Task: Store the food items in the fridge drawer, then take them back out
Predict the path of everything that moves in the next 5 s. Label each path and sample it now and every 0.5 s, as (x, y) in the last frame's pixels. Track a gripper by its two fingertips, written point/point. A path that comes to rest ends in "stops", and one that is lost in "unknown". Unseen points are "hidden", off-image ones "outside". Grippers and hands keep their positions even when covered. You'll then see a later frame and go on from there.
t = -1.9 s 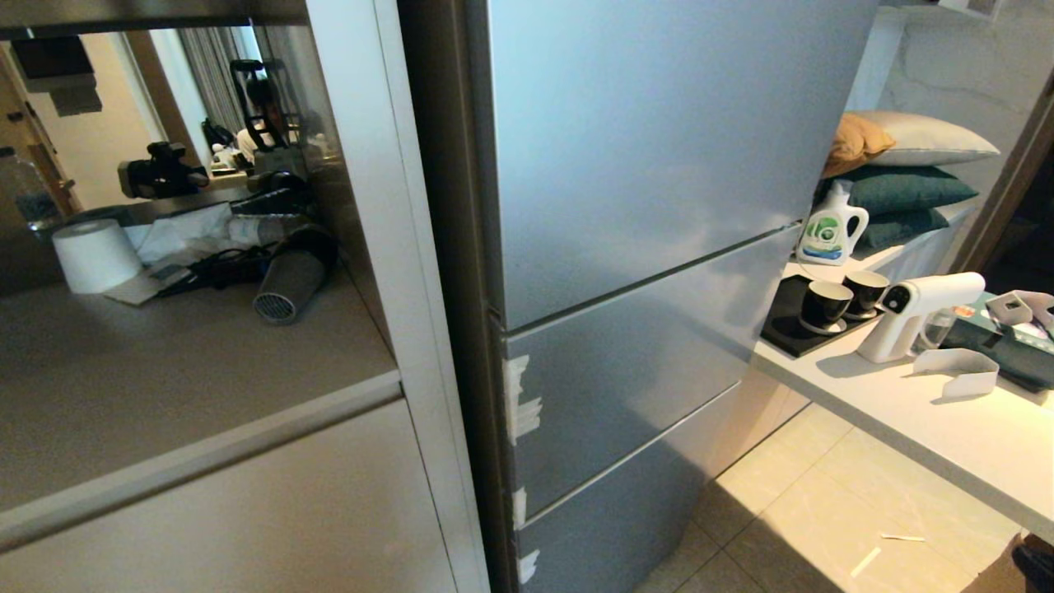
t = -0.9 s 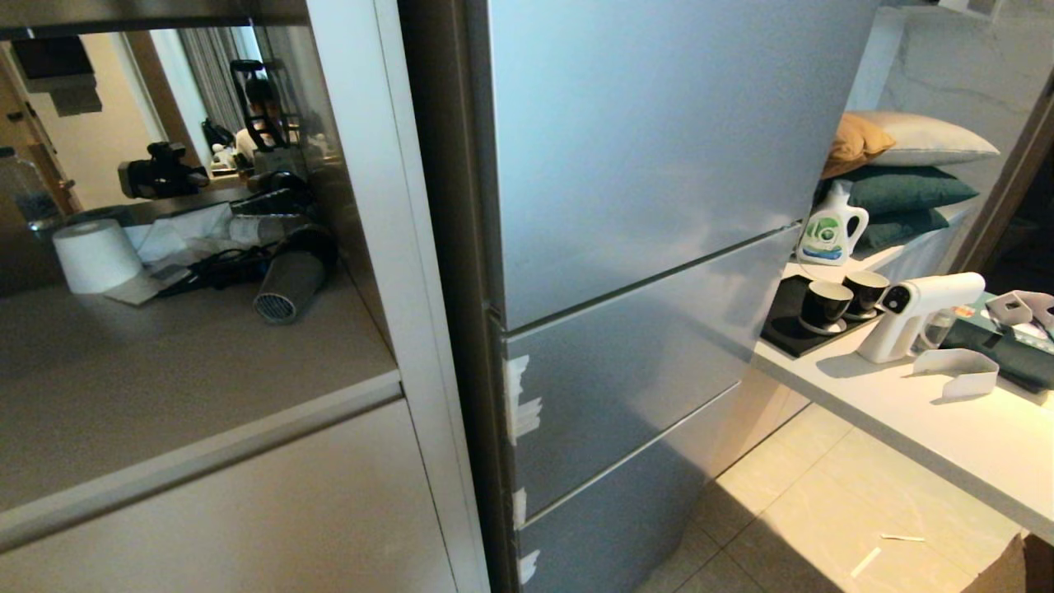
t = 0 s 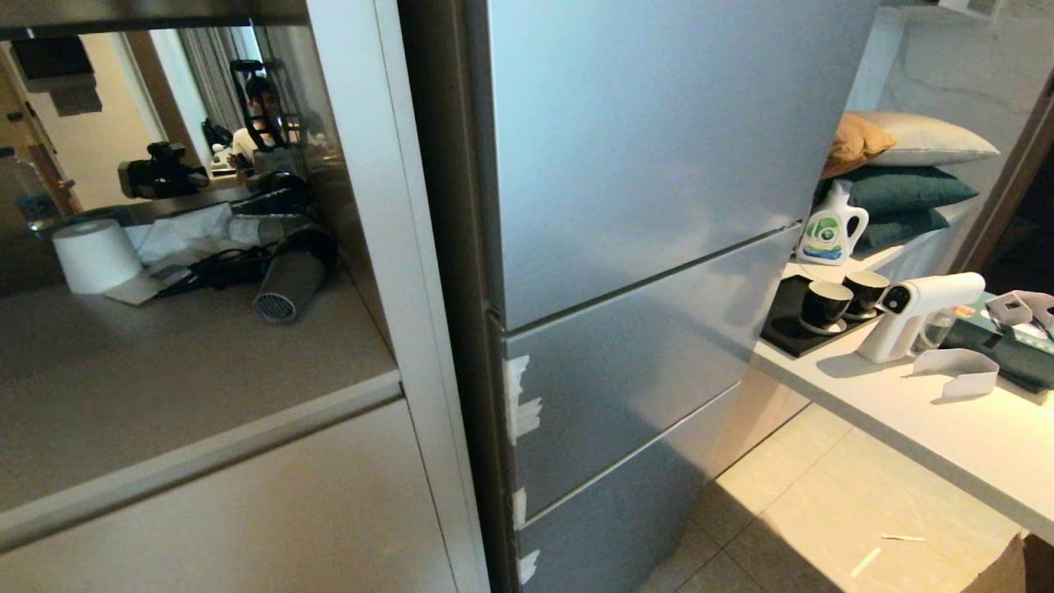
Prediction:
silver middle fridge door: (644, 362) (625, 362) (484, 364) (472, 360) (461, 354) (458, 345) (454, 327) (447, 306) (443, 298) stops
left gripper: outside outside outside outside outside outside outside outside outside (170, 445)/(178, 456) (198, 375)/(206, 385)

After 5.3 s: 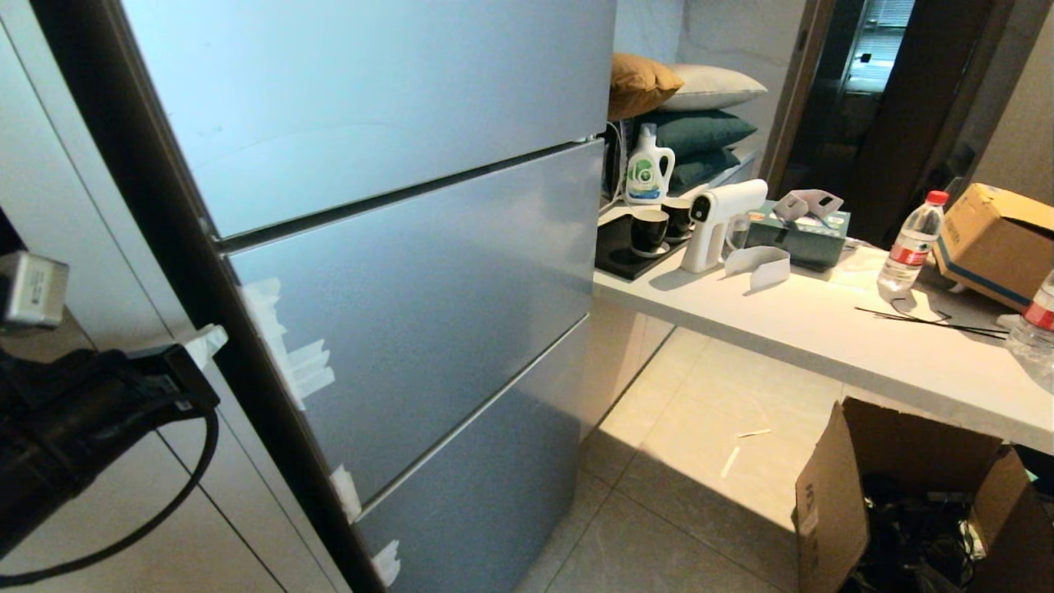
silver middle fridge door: (443, 296) (443, 296) (444, 297) (453, 303) (488, 318) (576, 336) (655, 336) (719, 306) (784, 277) stops
left gripper: (217, 328)/(224, 338) (230, 311)/(236, 321) (245, 304)/(251, 316) (268, 321)/(275, 332) (306, 350)/(312, 362) (340, 382)/(348, 396) (361, 402)/(369, 417) outside outside outside outside

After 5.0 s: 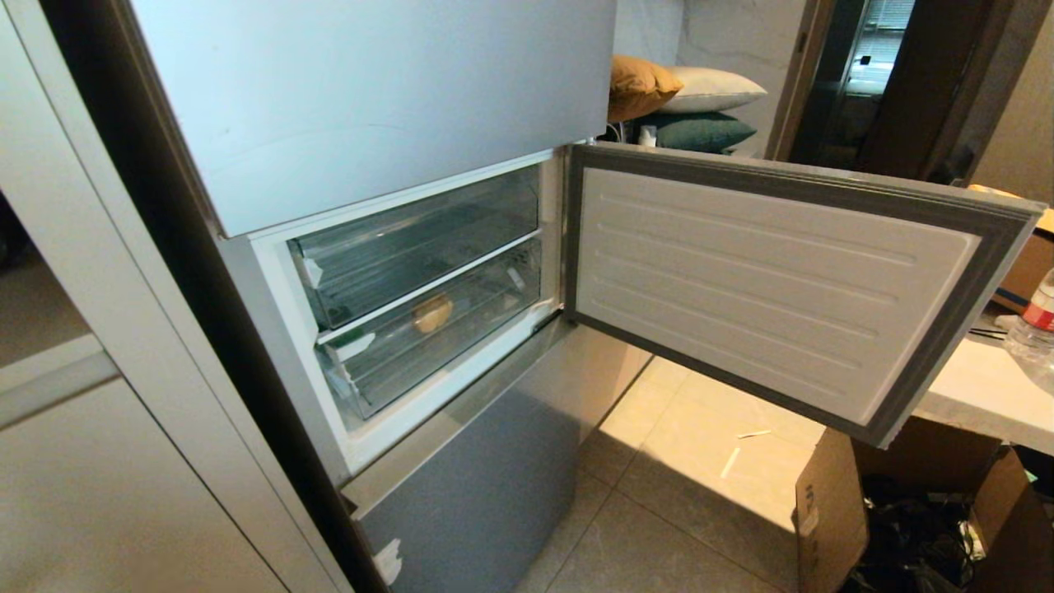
silver middle fridge door: (787, 280) (802, 285) (876, 311) (964, 317) (1029, 379) (1032, 368) (1036, 356) (1044, 331) (1046, 329) (1046, 329) hidden
clear plastic fridge drawer: (436, 323) (455, 321) (545, 315) (703, 323) (851, 349) (861, 336) (871, 321) (890, 278) stops
brown potato: (432, 313) (449, 311) (534, 303) (676, 313) (810, 338) (816, 324) (823, 308) (840, 270) stops
right gripper: outside outside outside outside outside outside outside outside outside (1021, 412)/(1028, 407) (918, 374)/(933, 369)

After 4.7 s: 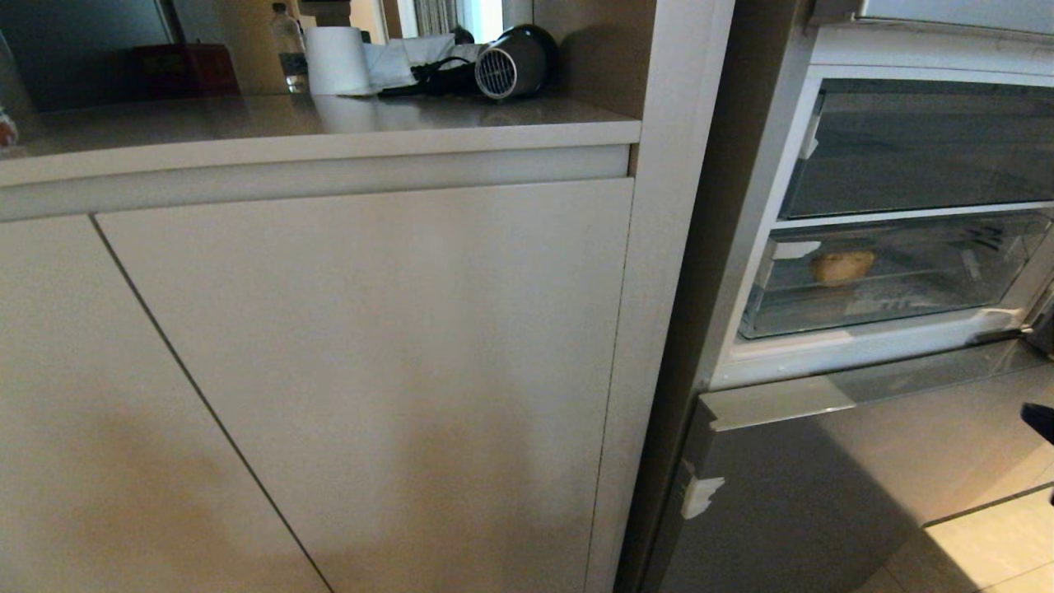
right gripper: (1021, 412)/(1028, 407) (838, 344)/(861, 338) (782, 308)/(830, 298) (770, 297)/(828, 286) (767, 285)/(832, 275) (762, 277)/(828, 269) (759, 270)/(823, 260) (756, 272)/(819, 260) (753, 278)/(815, 265) (753, 278)/(806, 266) (755, 276)/(780, 269)

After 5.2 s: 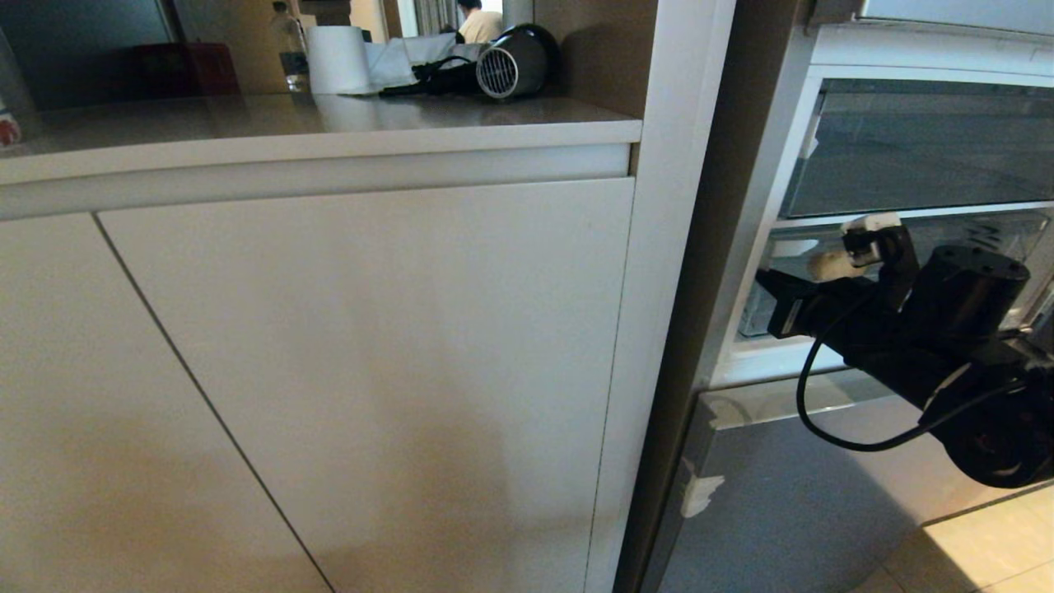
clear plastic fridge drawer: (893, 272) (893, 272) (902, 282) (912, 294) (917, 302) (921, 309) stops
brown potato: (842, 265) (843, 266) (861, 277) (889, 289) (904, 297) (917, 303) stops
green bell pepper: hidden hidden (759, 260) (769, 269) (776, 275) (783, 280) stops
right gripper: (756, 275)/(769, 270) (757, 279)/(769, 274) (781, 290)/(790, 287) (808, 309)/(819, 304) (816, 325)/(843, 315) (818, 339)/(865, 323) (853, 342)/(902, 325) (933, 329)/(961, 317) (1014, 316)/(1021, 310) (974, 249)/(980, 244) (923, 250)/(930, 245)

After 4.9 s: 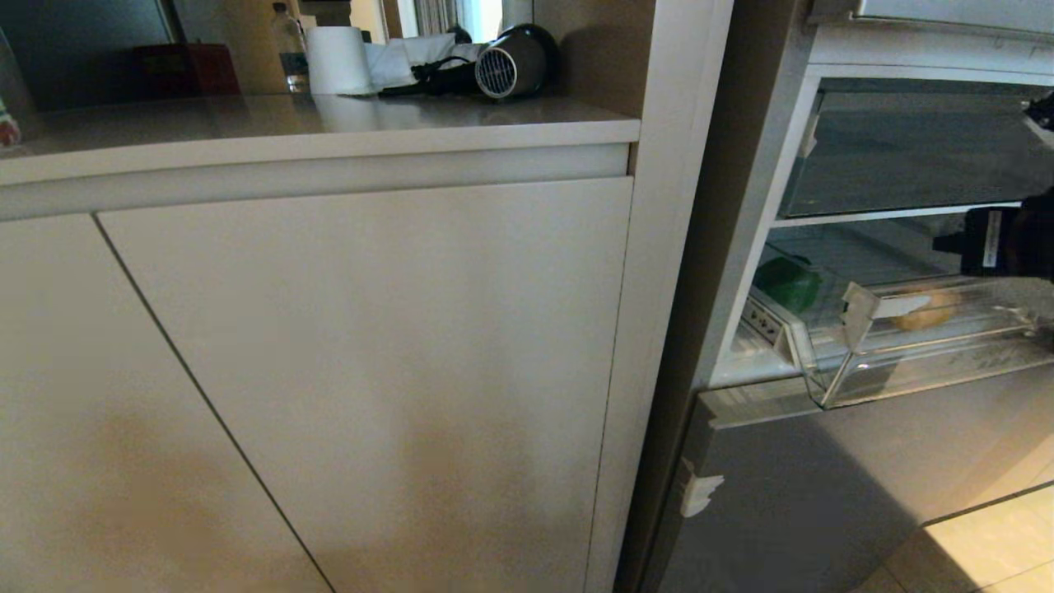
clear plastic fridge drawer: (924, 313) (924, 313) (928, 319) (931, 325) (933, 328) (934, 329) (942, 341) (944, 343) (950, 354) (955, 363) (956, 364)
brown potato: (924, 306) (924, 306) (930, 312) (937, 318) (941, 320) (943, 320) (965, 328) (970, 331) (989, 341) (1004, 348) (1005, 349)
green bell pepper: (787, 283) (787, 283) (792, 288) (798, 294) (800, 296) (802, 296) (819, 308) (820, 308) (835, 319) (847, 326) (848, 327)
right gripper: (934, 245)/(940, 241) (895, 264)/(902, 259) (914, 252)/(921, 247) (937, 238)/(944, 233) (960, 256)/(966, 251) (982, 282)/(988, 277) (1031, 293)/(1036, 288) (1032, 285)/(1037, 281) outside outside outside

